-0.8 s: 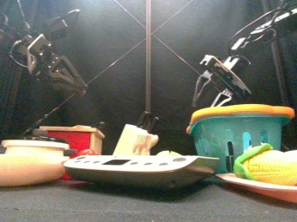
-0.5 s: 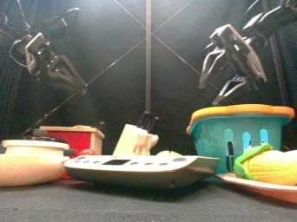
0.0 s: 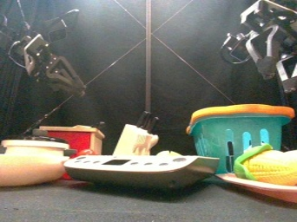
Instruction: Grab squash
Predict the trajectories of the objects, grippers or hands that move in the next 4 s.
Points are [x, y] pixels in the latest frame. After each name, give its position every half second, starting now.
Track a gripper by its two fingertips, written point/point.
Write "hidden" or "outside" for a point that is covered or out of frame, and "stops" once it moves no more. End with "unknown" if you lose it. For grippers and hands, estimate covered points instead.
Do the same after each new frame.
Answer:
robot's left gripper: [81, 89]/[81, 82] [78, 93]/[79, 85] [78, 94]/[79, 86] [77, 95]/[78, 87] [77, 95]/[78, 88] [77, 96]/[78, 88] stops
robot's right gripper: [271, 67]/[295, 84] outside outside outside outside outside outside outside outside

